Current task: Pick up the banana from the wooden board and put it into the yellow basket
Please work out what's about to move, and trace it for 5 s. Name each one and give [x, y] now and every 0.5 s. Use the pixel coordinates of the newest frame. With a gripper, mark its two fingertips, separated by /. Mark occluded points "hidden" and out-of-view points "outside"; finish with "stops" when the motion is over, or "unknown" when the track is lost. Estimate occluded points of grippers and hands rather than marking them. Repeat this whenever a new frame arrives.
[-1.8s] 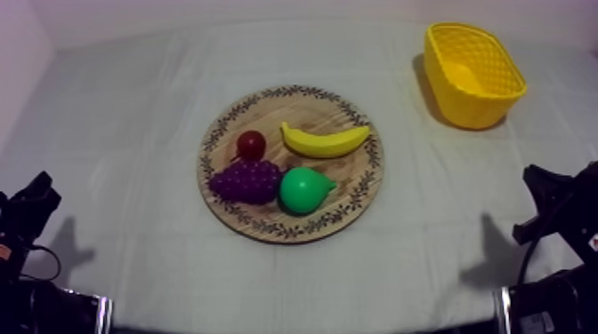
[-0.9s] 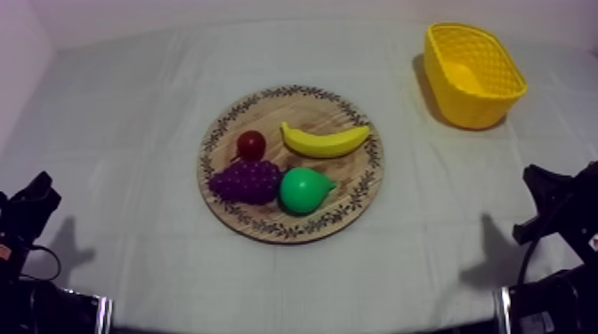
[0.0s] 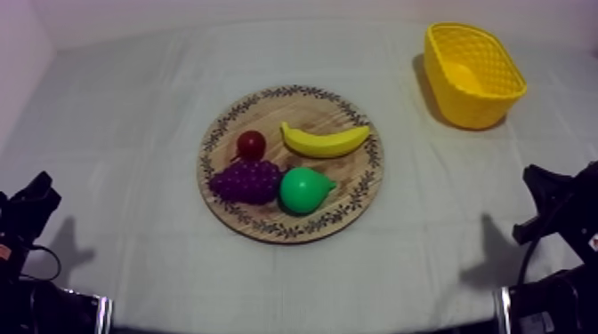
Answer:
robot's right gripper: [527, 171]/[528, 170] [527, 171]/[528, 170] [528, 171]/[528, 170] [533, 158]/[534, 158] [540, 104]/[541, 104] [500, 40]/[500, 40] outside outside [364, 18]/[366, 11] [362, 47]/[373, 15] [352, 74]/[369, 22]

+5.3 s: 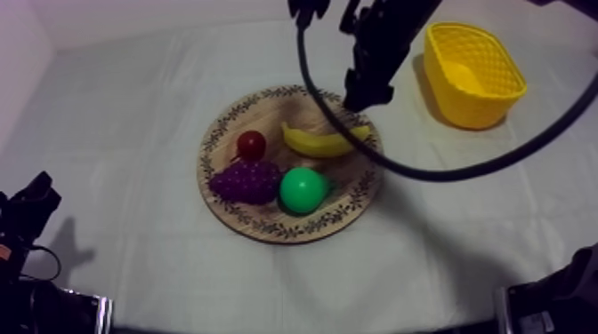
yellow banana: [325, 143] [325, 143] [325, 143] [324, 140] [340, 97] [393, 41] [459, 10] [471, 38] [476, 61] [471, 82] [470, 83]
robot's right gripper: [349, 104]/[361, 51] [339, 148]/[346, 100] [324, 162]/[329, 123] [320, 156]/[323, 135] [326, 129]/[330, 114] [367, 35]/[377, 22] [441, 1]/outside [475, 30]/[490, 28] [462, 54]/[493, 48] [495, 36]/[506, 35] [510, 86]/[511, 85]

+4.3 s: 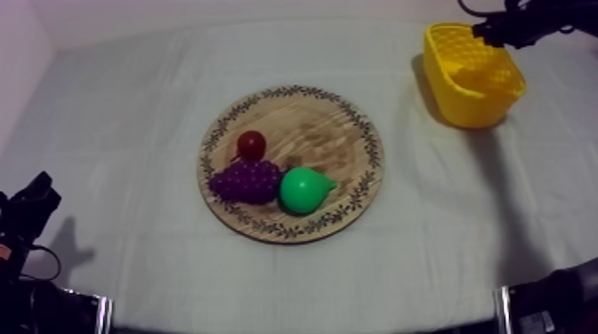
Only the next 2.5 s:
robot's right gripper: [480, 42]/[505, 38] [506, 60]/[508, 60] [516, 128]/[517, 127] [521, 164]/[522, 164] [526, 173]/[526, 173] [526, 174]/[527, 173]

